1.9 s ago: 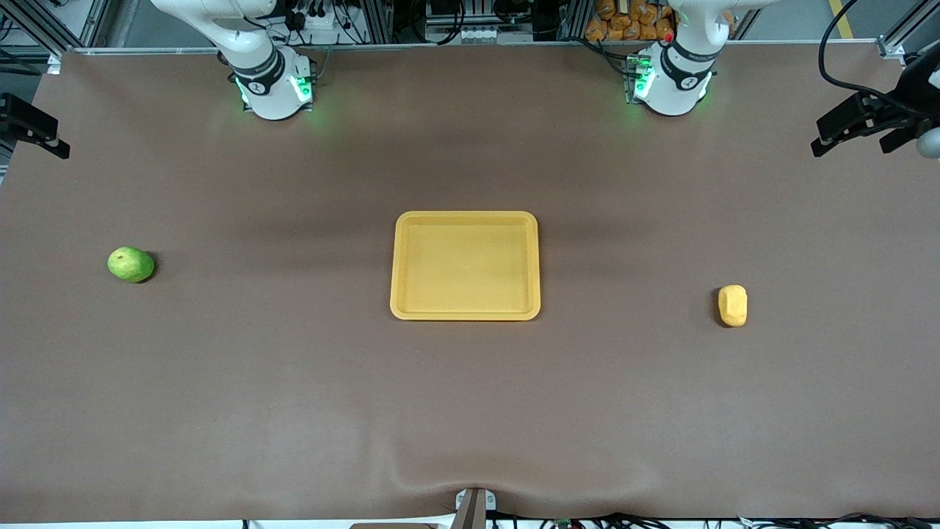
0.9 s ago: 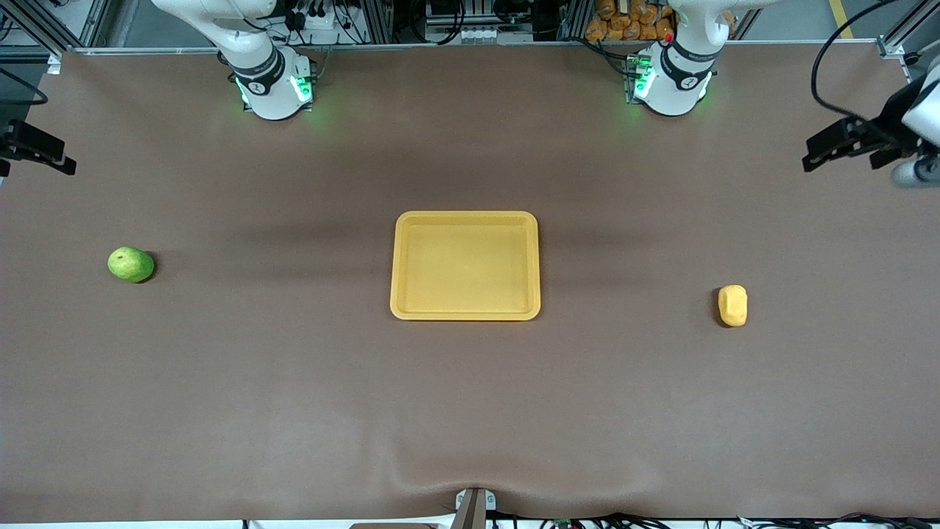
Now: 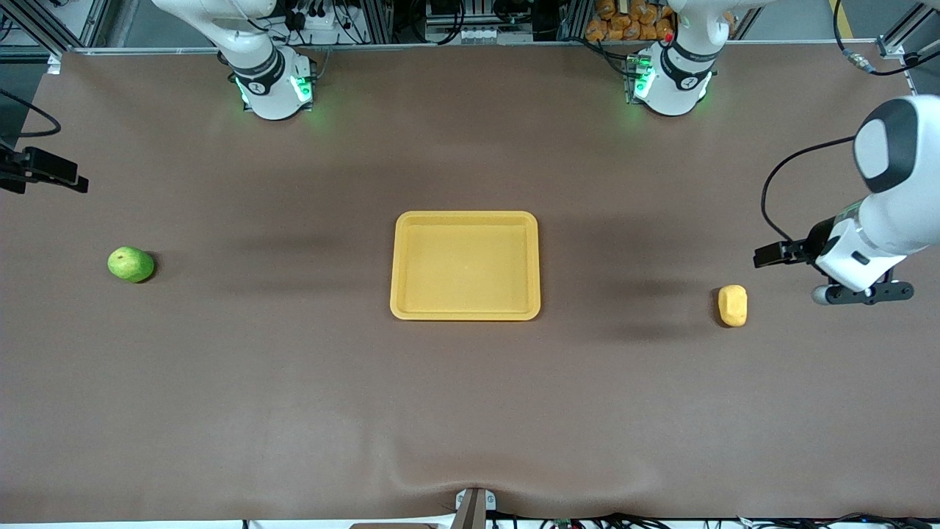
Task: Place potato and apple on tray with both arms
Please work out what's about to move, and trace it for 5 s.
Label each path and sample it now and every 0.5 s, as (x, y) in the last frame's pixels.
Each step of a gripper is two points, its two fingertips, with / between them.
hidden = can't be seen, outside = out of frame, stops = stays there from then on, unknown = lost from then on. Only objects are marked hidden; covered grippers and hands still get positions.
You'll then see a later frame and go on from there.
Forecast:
yellow potato: (733, 304) (733, 304) (733, 304) (733, 304) (733, 304) (733, 304) (733, 304) (733, 304) (726, 303) (704, 296) (663, 285)
robot's left gripper: (762, 267)/(810, 263) (748, 281)/(795, 280) (735, 299)/(780, 299) (738, 310)/(782, 310) (730, 309)/(769, 311) (728, 308)/(759, 309) (727, 306)/(753, 308) (729, 307)/(749, 308) (721, 304)/(741, 306) (700, 298)/(720, 301) (659, 289)/(680, 294)
robot's right gripper: (28, 188)/(86, 187) (33, 204)/(86, 206) (32, 215)/(85, 220) (35, 224)/(85, 230) (47, 235)/(93, 242) (64, 246)/(106, 252) (73, 254)/(112, 259) (85, 262)/(123, 267) (99, 264)/(135, 268) (110, 264)/(143, 266) (107, 259)/(137, 260)

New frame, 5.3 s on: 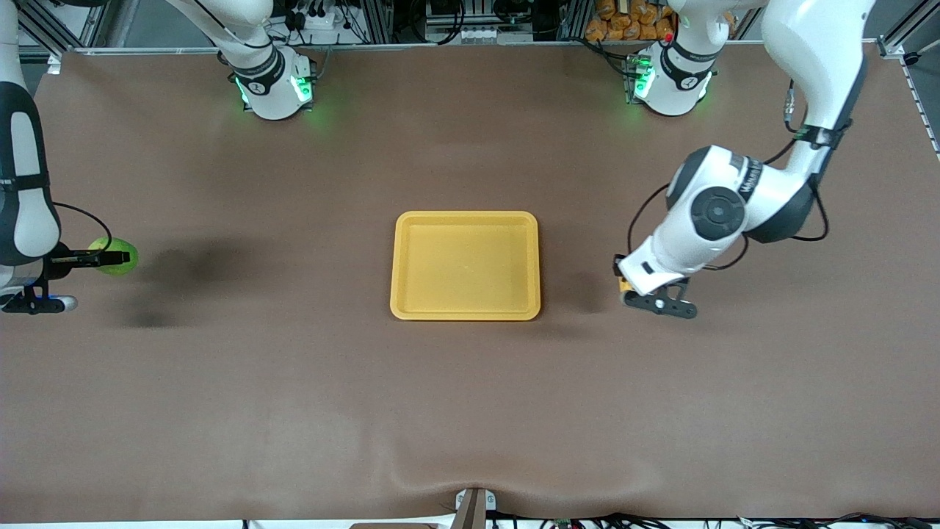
green apple: (113, 256) (117, 256) (135, 254) (161, 252) (192, 250) (231, 251) (274, 253) (320, 257) (359, 262) (389, 267) (412, 269)
yellow potato: (633, 278) hidden hidden hidden hidden hidden (495, 278) stops
robot's left gripper: (625, 282)/(646, 286) (556, 270)/(576, 272) (516, 267)/(536, 269) (511, 273)/(529, 275) (510, 274)/(530, 276) (504, 277)/(543, 280) (539, 283)/(585, 281) (629, 282)/(682, 274) (703, 270)/(760, 254) (762, 242)/(825, 234) (791, 211)/(857, 203)
robot's right gripper: (95, 257)/(126, 257) (99, 258)/(132, 255) (110, 255)/(145, 252) (139, 253)/(174, 253) (175, 250)/(210, 253) (214, 245)/(249, 253) (258, 248)/(293, 260) (307, 252)/(340, 267) (342, 257)/(373, 274) (372, 263)/(400, 281) (402, 264)/(427, 283)

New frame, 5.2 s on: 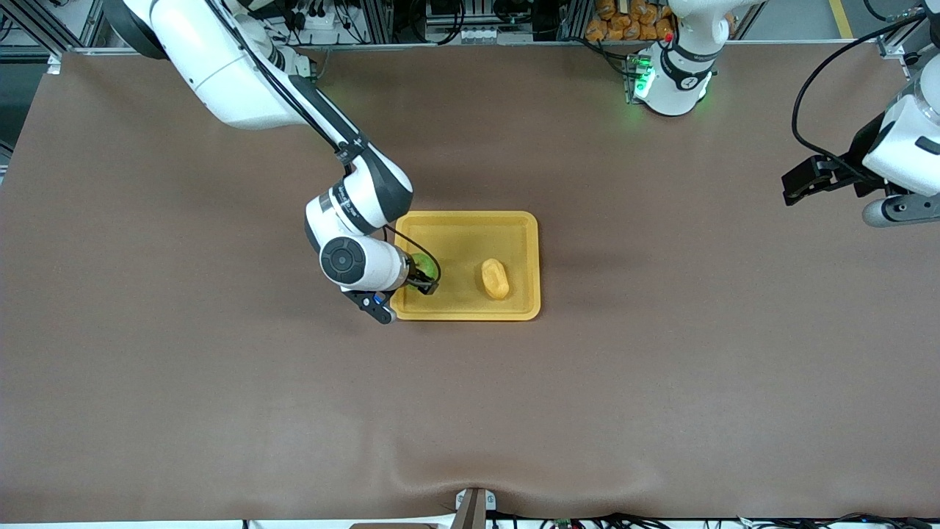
robot's left gripper: (794, 204)/(861, 195) (789, 198)/(856, 190) (797, 188)/(866, 181) (801, 176)/(872, 173) (809, 143)/(878, 140) (799, 129)/(866, 125) (797, 132)/(864, 128) (791, 131)/(856, 129) (791, 137)/(855, 134) stops
robot's right gripper: (404, 263)/(430, 281) (405, 261)/(432, 282) (390, 260)/(420, 285) (362, 261)/(394, 289) (318, 260)/(351, 292) (260, 251)/(300, 278) (203, 248)/(252, 265) (147, 244)/(200, 257) (104, 225)/(161, 232) (38, 196)/(100, 199) (17, 174)/(81, 174)

